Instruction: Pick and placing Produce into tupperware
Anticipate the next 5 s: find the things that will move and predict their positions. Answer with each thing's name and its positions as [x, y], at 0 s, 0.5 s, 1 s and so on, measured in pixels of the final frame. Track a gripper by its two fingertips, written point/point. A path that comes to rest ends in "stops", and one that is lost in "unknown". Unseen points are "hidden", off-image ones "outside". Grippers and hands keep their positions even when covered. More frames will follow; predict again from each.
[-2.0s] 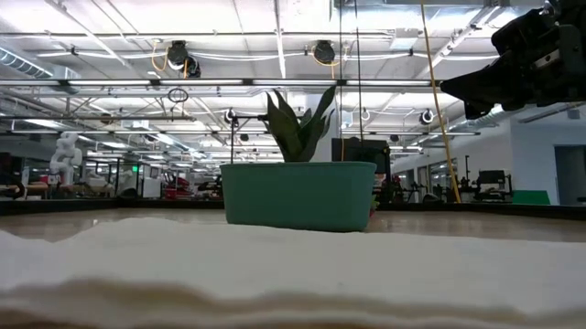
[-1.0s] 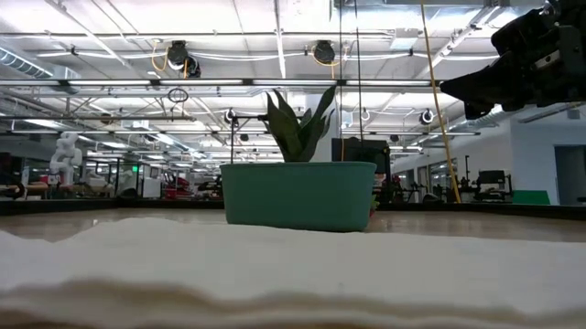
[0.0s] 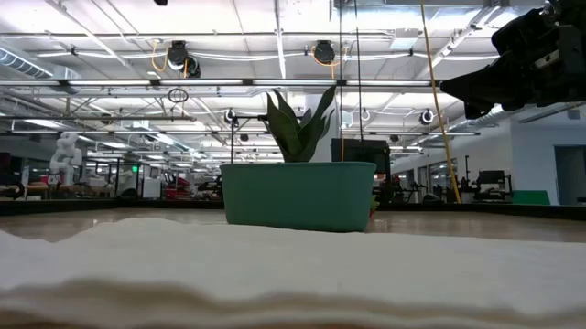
robot's left gripper: outside outside [174, 17]/[174, 16] [173, 40]/[173, 40] [168, 54]/[168, 54] [168, 67]/[167, 66] stops
robot's right gripper: [441, 92]/[441, 92] [441, 92]/[441, 92] [441, 92]/[441, 92] [441, 92]/[441, 92] [441, 91]/[441, 91] [441, 93]/[441, 93] [428, 81]/[428, 81] [403, 63]/[403, 63] [367, 63]/[367, 63] [346, 60]/[346, 60] [342, 77]/[342, 77]

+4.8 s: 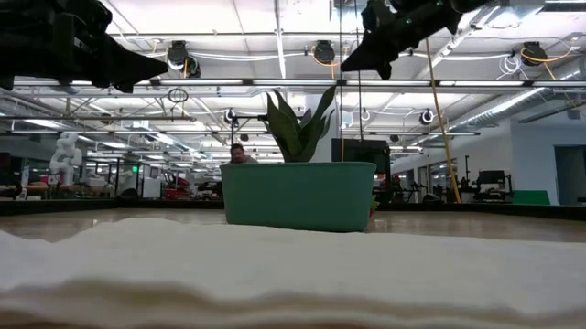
robot's right gripper: [340, 68]/[340, 68] [346, 83]/[346, 83] [358, 107]/[358, 107] [358, 120]/[358, 120] [358, 122]/[358, 122] [360, 119]/[363, 125] [360, 117]/[364, 126] [365, 146]/[367, 153] [359, 169]/[365, 173] [365, 176]/[364, 179] [363, 173]/[359, 176]

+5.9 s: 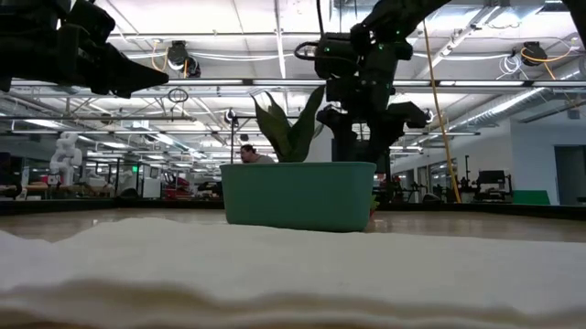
robot's right gripper: [366, 171]/[343, 168] [371, 184]/[346, 180] [353, 184]/[335, 176] [355, 183]/[343, 181] [366, 188]/[340, 178] [381, 198]/[351, 190] [385, 215]/[351, 202] [375, 212]/[347, 201] [373, 212]/[352, 204] [372, 219]/[358, 214] [369, 207]/[356, 203]

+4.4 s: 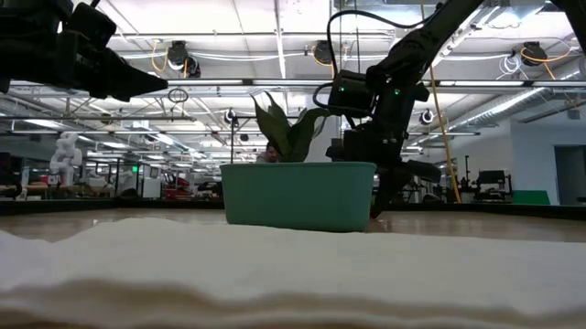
red strawberry: [364, 207] hidden hidden hidden hidden [360, 169] [348, 136] [336, 103] [324, 70] [322, 83] [320, 95]
robot's right gripper: [373, 220]/[358, 214] [371, 211]/[357, 206] [364, 197]/[350, 193] [369, 197]/[353, 192] [372, 197]/[355, 192] [366, 177]/[351, 173] [365, 147]/[350, 148] [329, 69]/[322, 85] [321, 65]/[316, 84] [310, 71]/[309, 94] [313, 89]/[313, 110]

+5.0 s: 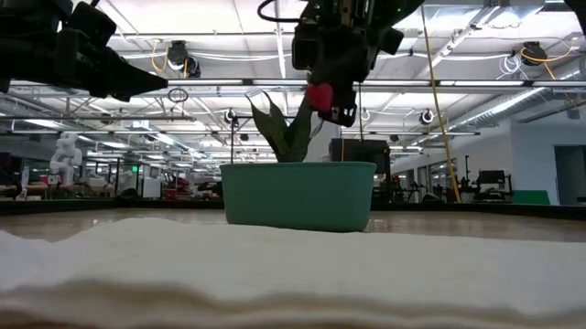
red strawberry: [320, 95] [329, 130] [336, 144] [320, 145] [313, 137] [318, 132] [319, 132] [321, 132] [309, 137] [314, 152] hidden
robot's right gripper: [313, 89]/[313, 110] [324, 127]/[325, 144] [338, 146]/[334, 156] [314, 132]/[310, 141] [307, 142]/[302, 151] [326, 115]/[318, 132] [331, 128]/[319, 142] [327, 129]/[317, 143] [314, 137]/[303, 147] [327, 158]/[315, 166] [330, 166]/[318, 173]

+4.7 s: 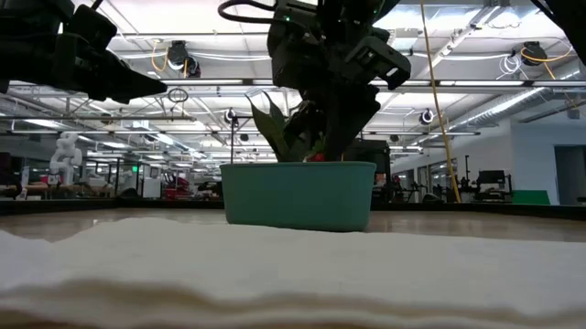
green tupperware container: [299, 196] [299, 196] [299, 196] [305, 196] [309, 196] [312, 196] [316, 196] stops
robot's right gripper: [329, 164]/[317, 172] [341, 184]/[328, 191] [353, 198]/[340, 205] [357, 200]/[345, 207] [356, 200]/[346, 207] [362, 216]/[352, 223] [361, 208]/[348, 218] [354, 195]/[342, 204] [329, 155]/[321, 160] [299, 143]/[299, 143] [299, 134]/[299, 134]

